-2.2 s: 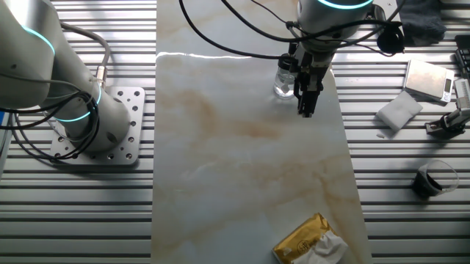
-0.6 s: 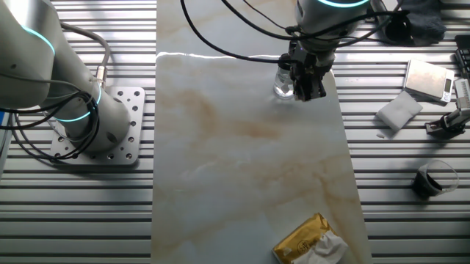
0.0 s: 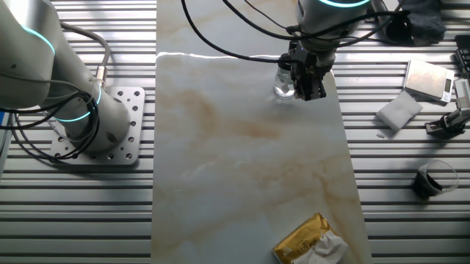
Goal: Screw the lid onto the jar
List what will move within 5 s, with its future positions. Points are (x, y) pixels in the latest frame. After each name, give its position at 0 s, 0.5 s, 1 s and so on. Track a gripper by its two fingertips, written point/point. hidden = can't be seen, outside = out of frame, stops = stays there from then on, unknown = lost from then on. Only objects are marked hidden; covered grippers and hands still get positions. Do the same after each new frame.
gripper: (299, 96)/(299, 96) (299, 96)/(299, 96) (304, 83)/(304, 83) (307, 77)/(307, 77) (308, 77)/(308, 77) (307, 77)/(307, 77) (307, 78)/(307, 78) (307, 59)/(307, 59) (305, 36)/(305, 36) stops

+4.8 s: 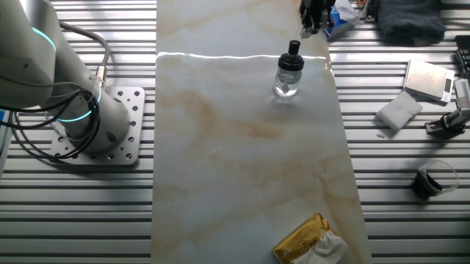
gripper: (305, 36)/(305, 36) (304, 36)/(304, 36) (304, 21)/(304, 21) (304, 16)/(304, 16) (299, 20)/(303, 25) (296, 19)/(303, 28) (295, 23)/(303, 30) (292, 25)/(303, 37) (292, 28)/(304, 39) (291, 34)/(303, 45) (290, 42)/(302, 53)

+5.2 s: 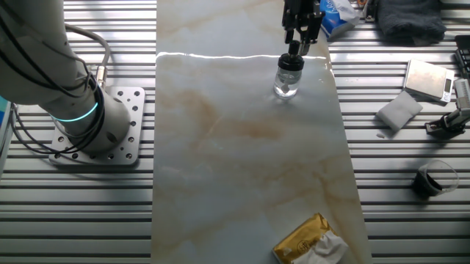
gripper: (290, 43)/(302, 54) (289, 45)/(302, 56) (289, 47)/(301, 58) (287, 46)/(303, 59) (286, 49)/(302, 63) (286, 50)/(302, 64) (285, 52)/(301, 66) (285, 53)/(301, 66) (286, 53)/(302, 66) (286, 54)/(302, 67) (287, 57)/(300, 67)

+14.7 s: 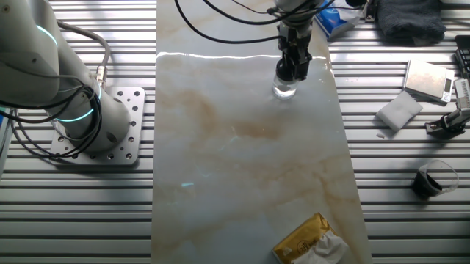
gripper: (287, 59)/(296, 78) (285, 56)/(298, 80) (283, 57)/(299, 79) (280, 59)/(302, 77) (278, 61)/(304, 75) stops

